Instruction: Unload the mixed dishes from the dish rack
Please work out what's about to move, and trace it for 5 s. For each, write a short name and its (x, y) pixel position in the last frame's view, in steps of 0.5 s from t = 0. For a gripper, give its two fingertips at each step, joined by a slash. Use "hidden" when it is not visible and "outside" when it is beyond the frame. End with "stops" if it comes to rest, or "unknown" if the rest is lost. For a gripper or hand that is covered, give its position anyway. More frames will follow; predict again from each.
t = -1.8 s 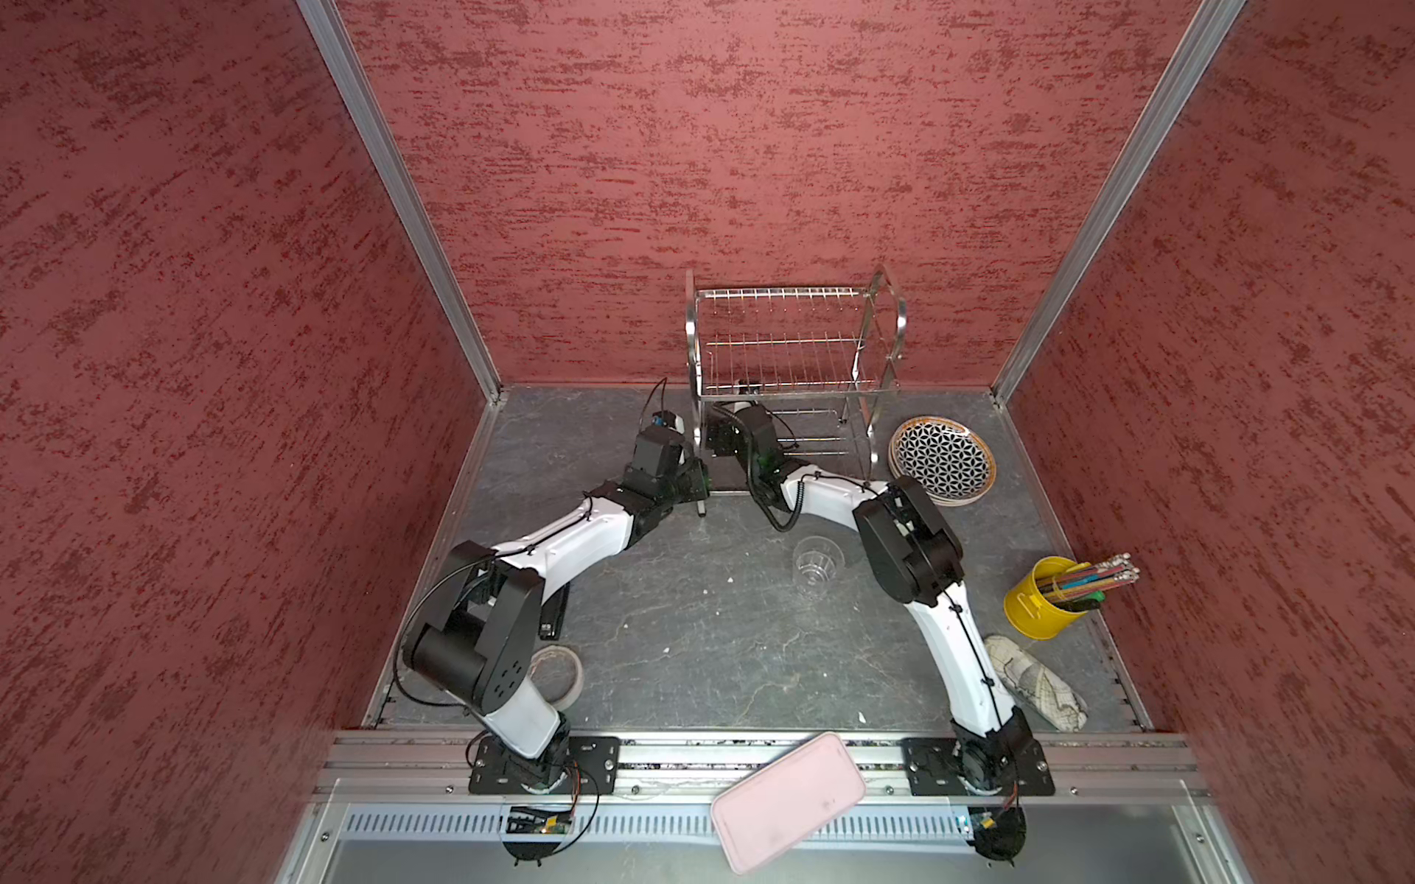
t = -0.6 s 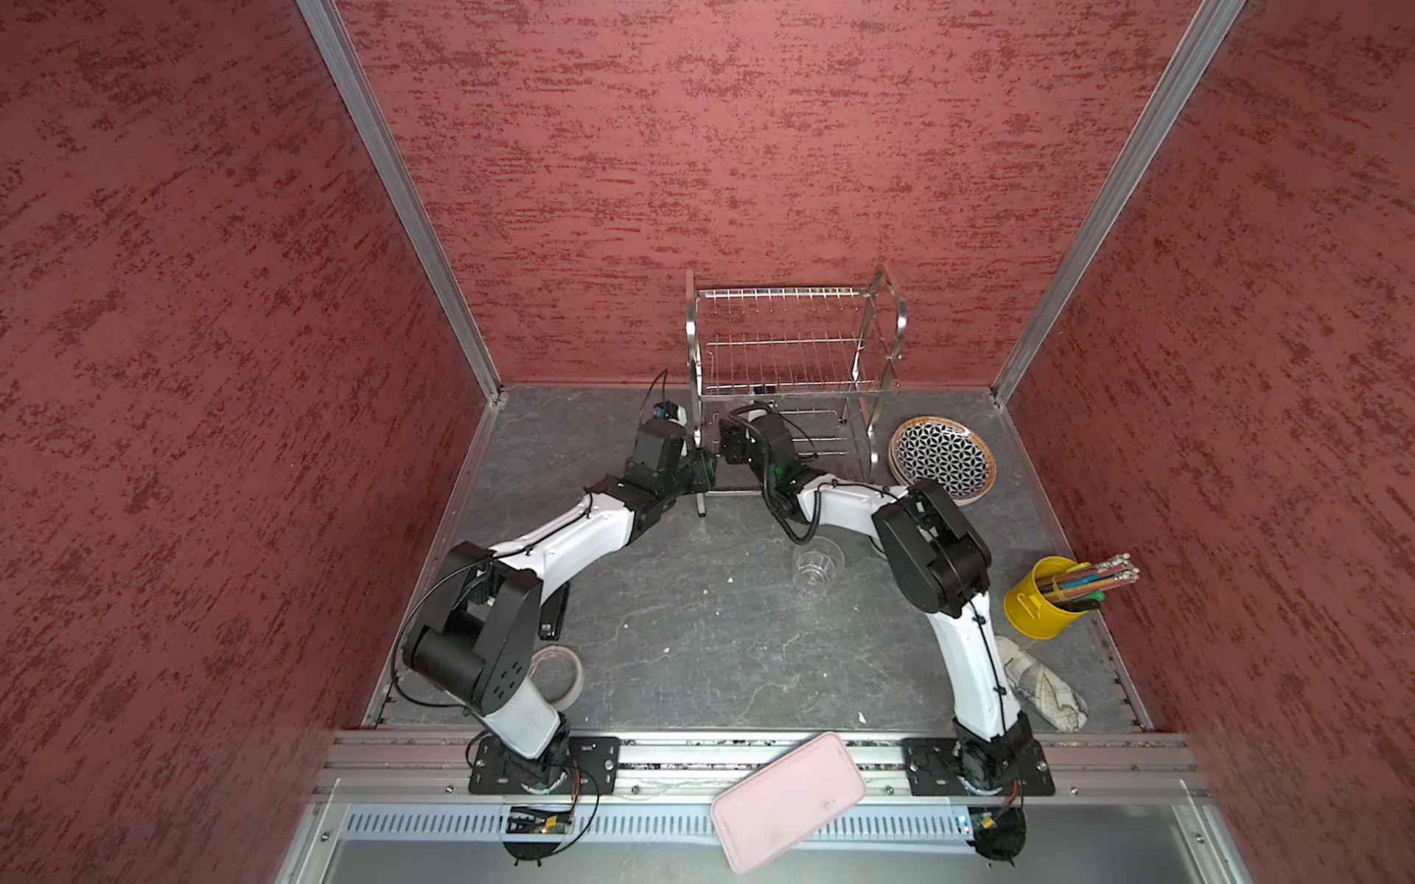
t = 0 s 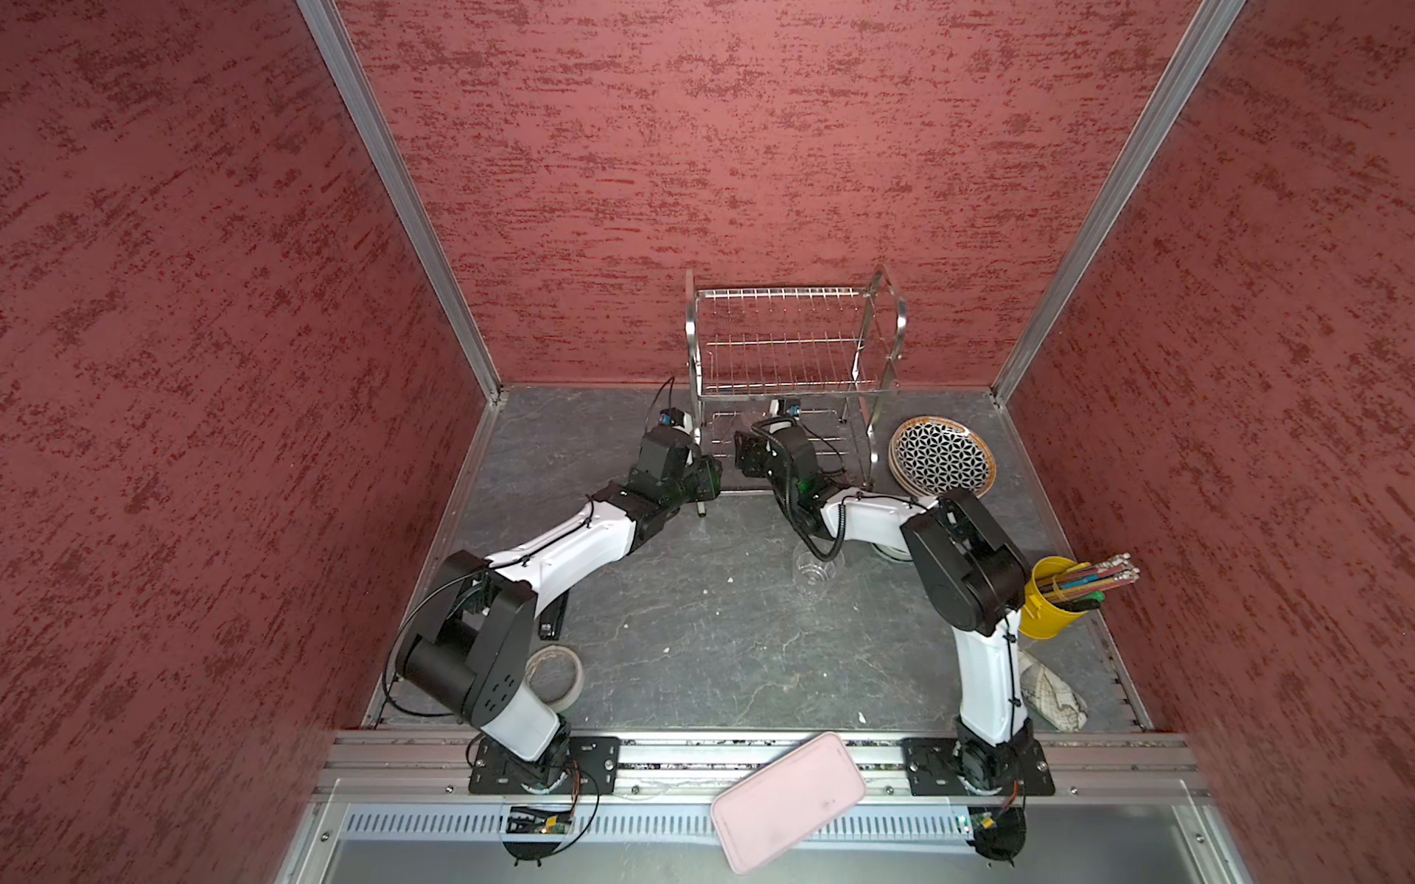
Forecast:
clear drinking glass: (752, 422) (759, 427) (767, 431) (772, 440) (769, 462) (771, 461) (771, 457) (769, 451) (768, 449) (751, 457) (716, 485)
robot's left gripper: (698, 469)/(721, 466) (697, 472)/(720, 469) (694, 481)/(721, 478) (692, 486)/(724, 481) (703, 495)/(742, 488) (727, 485)/(753, 477) (750, 466)/(761, 460) (759, 457)/(762, 454) (764, 450)/(765, 449) (753, 455)/(754, 454) (718, 481)/(720, 481)
robot's right gripper: (740, 433)/(770, 436) (745, 437)/(773, 442) (754, 438)/(779, 447) (763, 443)/(784, 453) (773, 460)/(788, 470) (778, 464)/(791, 474) (778, 460)/(785, 470) (778, 456)/(780, 467) (778, 452)/(778, 466) (782, 453)/(785, 467) (805, 461)/(826, 471)

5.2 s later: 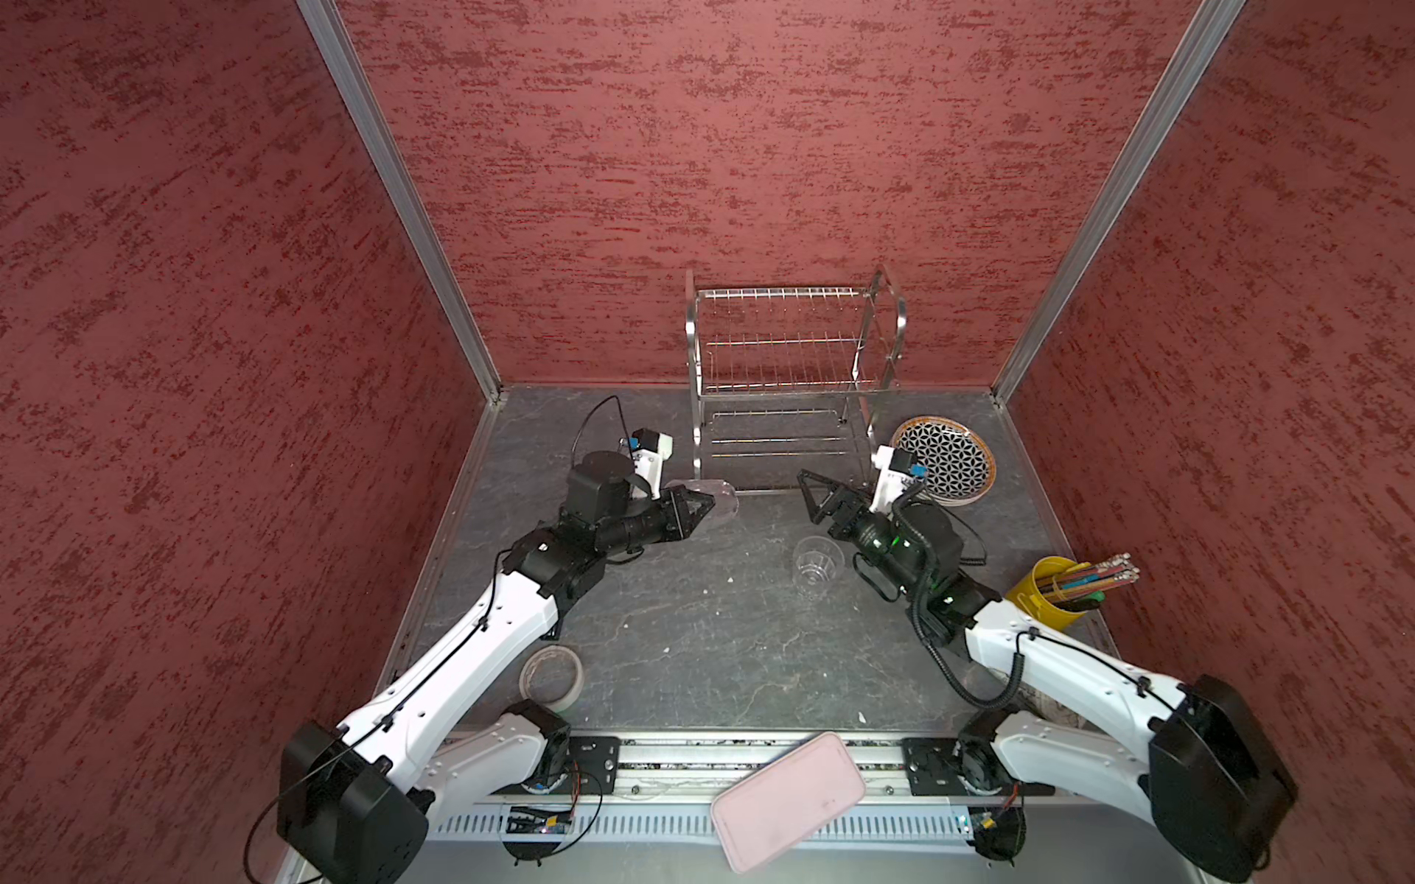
clear drinking glass: (705, 502) (700, 526) hidden hidden hidden hidden hidden hidden hidden (747, 564) (747, 566)
robot's left gripper: (711, 501)/(712, 501) (705, 532)/(707, 532) (717, 553)/(719, 554) (731, 562)/(734, 563) (757, 580)/(759, 582) (764, 593)/(766, 595) (767, 590)/(769, 592) (769, 585)/(770, 587) (765, 584)/(767, 586) (760, 579)/(773, 589) (753, 546)/(793, 572)
robot's right gripper: (800, 474)/(828, 484) (809, 484)/(847, 492) (817, 489)/(860, 497) (824, 491)/(869, 500) (837, 499)/(882, 508) (838, 499)/(883, 508) (842, 502)/(887, 510) (856, 506)/(899, 514) stops

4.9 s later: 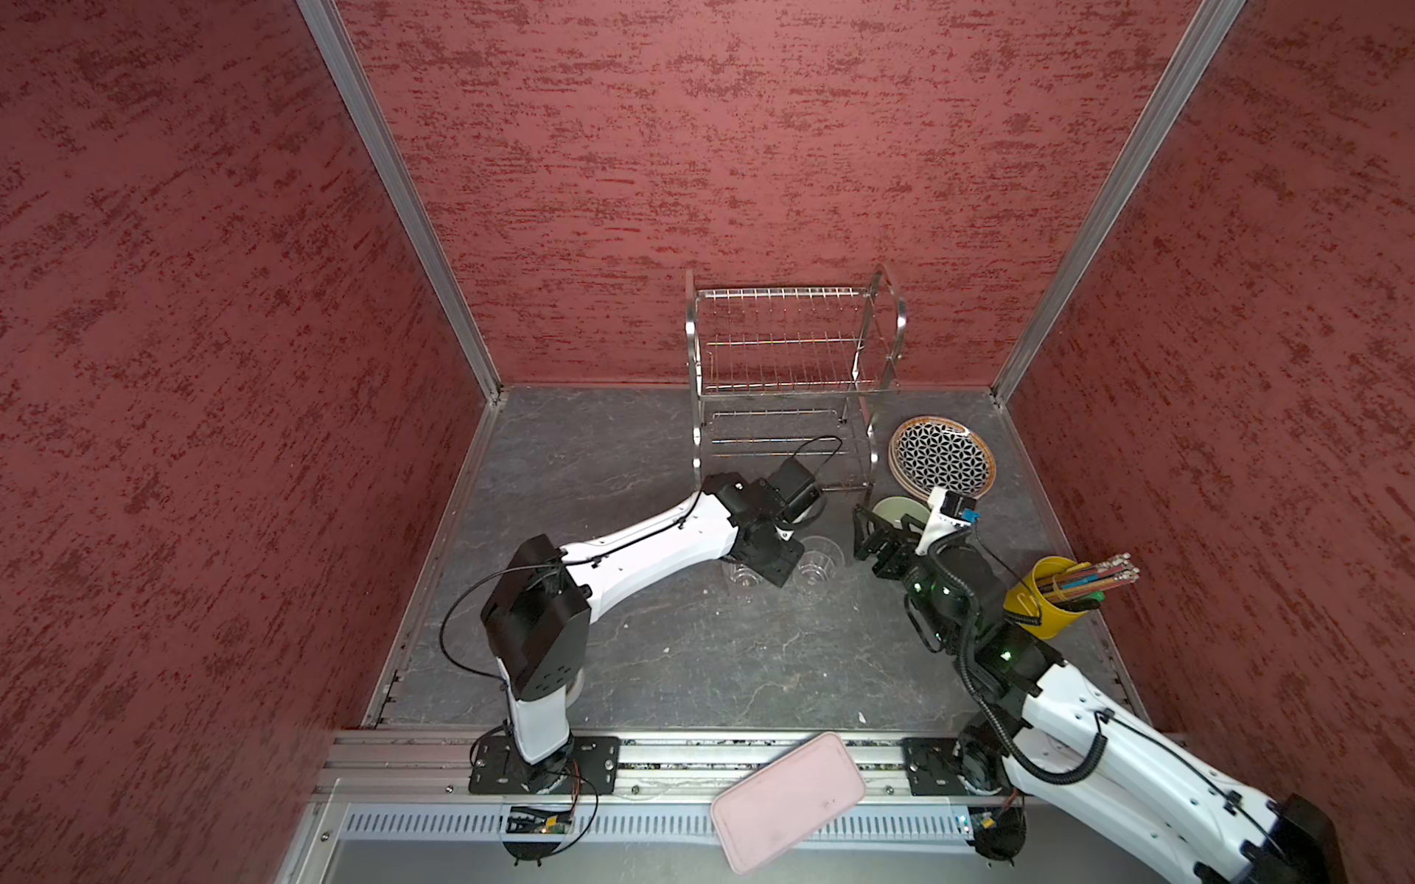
robot's left gripper: (761, 555)/(786, 572) (728, 535)/(779, 565) (647, 511)/(707, 522) (604, 510)/(665, 510) (553, 503)/(612, 489) (523, 510)/(580, 495) (534, 505)/(588, 494) (536, 495)/(589, 485) (548, 495)/(600, 489) stops
robot's right gripper: (856, 509)/(900, 518) (861, 496)/(912, 505) (873, 495)/(930, 502) (901, 505)/(965, 514) (910, 515)/(972, 525) (921, 502)/(981, 514) (939, 501)/(995, 518) (944, 494)/(997, 513) (945, 482)/(997, 500) (943, 488)/(995, 505) (933, 486)/(986, 498)

